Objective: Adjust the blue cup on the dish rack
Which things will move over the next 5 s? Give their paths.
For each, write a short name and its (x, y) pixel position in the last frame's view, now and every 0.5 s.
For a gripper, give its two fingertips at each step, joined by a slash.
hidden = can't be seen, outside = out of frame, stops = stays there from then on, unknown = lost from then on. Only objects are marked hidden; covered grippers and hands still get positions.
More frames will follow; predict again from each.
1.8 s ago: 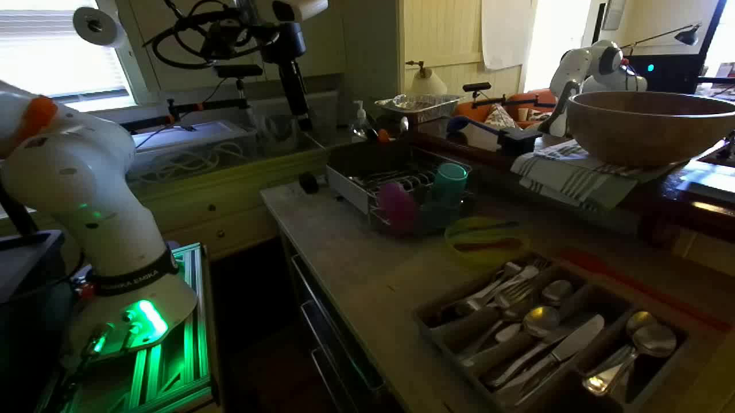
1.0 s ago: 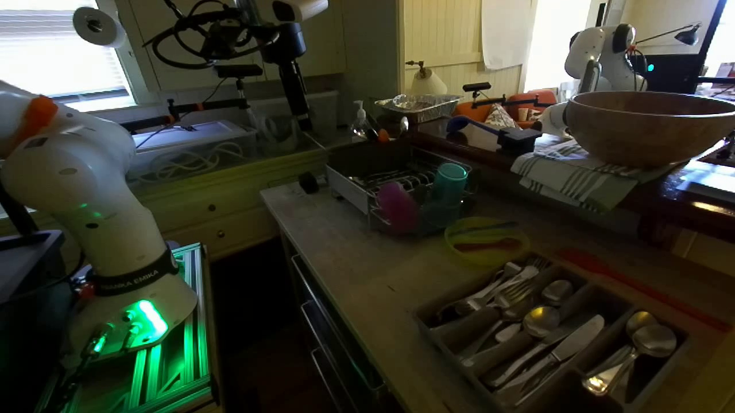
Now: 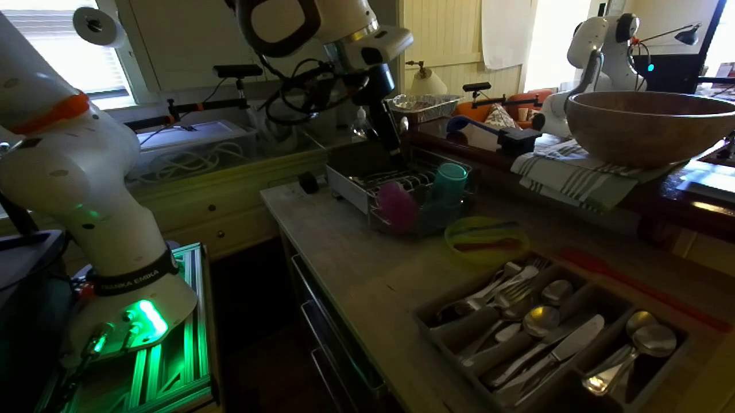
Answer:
translucent blue cup: (446, 194) (446, 194) (446, 194) (446, 194) (446, 194) (446, 194) (446, 194) (446, 193) (452, 181) (468, 148) (478, 133)
gripper: (400, 163)/(393, 143) (438, 173)/(428, 153) (452, 177)/(442, 157) (449, 179)/(442, 157) (448, 184)/(442, 164) (449, 183)/(443, 166) (456, 185)/(448, 163) (458, 184)/(451, 167) (465, 170)/(457, 154) (483, 131)/(473, 115) (494, 112)/(483, 98)

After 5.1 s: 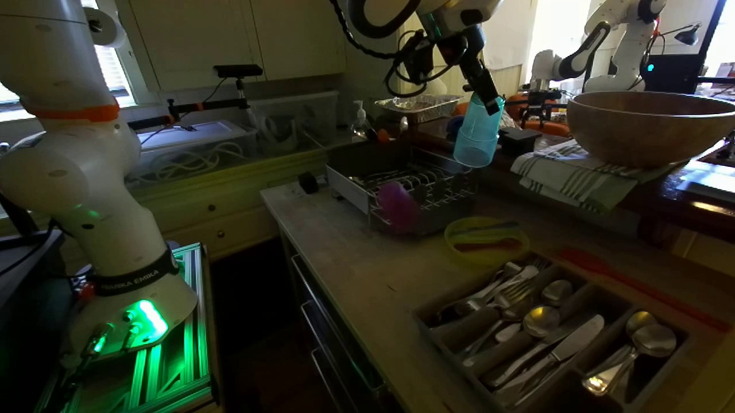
translucent blue cup: (479, 131) (484, 139) (489, 147) (491, 154) (488, 164) (485, 173) (484, 175) stops
gripper: (495, 112)/(483, 98) (502, 122)/(490, 108) (505, 130)/(493, 117) (508, 139)/(496, 125) (504, 148)/(491, 135) (501, 157)/(489, 145) (502, 158)/(485, 142) (503, 154)/(486, 138) (498, 142)/(480, 127) (459, 125)/(443, 111) (424, 127)/(410, 112)

